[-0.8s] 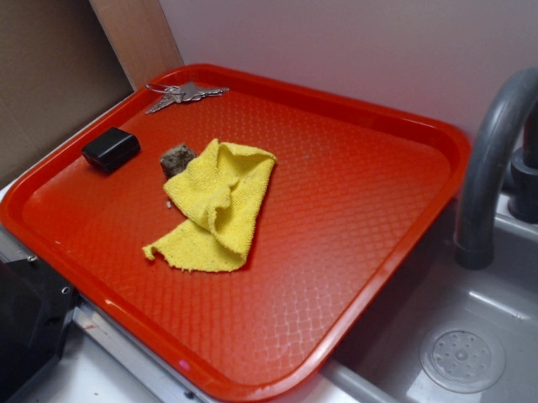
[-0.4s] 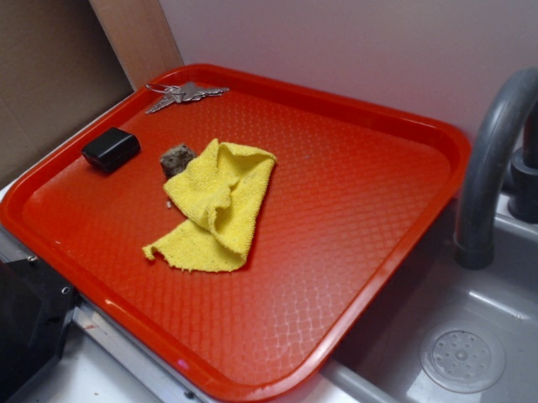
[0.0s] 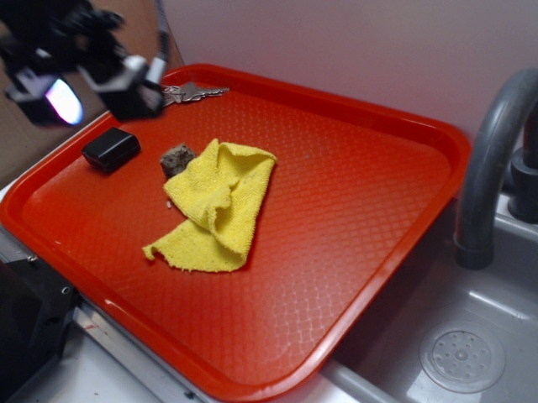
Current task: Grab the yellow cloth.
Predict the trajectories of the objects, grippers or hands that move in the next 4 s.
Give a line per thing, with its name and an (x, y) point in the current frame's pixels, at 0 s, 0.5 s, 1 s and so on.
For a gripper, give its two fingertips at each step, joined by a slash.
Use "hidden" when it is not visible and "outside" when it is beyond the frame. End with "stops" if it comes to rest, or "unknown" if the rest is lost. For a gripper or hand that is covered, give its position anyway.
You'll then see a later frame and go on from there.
yellow cloth: (216, 207) (216, 207) (216, 207) (216, 207) (216, 207) (219, 208) (222, 210) (219, 206) (177, 141)
robot's right gripper: (68, 112)/(128, 107) (144, 208)/(205, 196) (170, 193)/(224, 188) (177, 167)/(232, 161) (184, 168)/(236, 161) (204, 196)/(257, 197) (227, 204)/(268, 206) (228, 203)/(249, 204) (179, 129)/(193, 127)

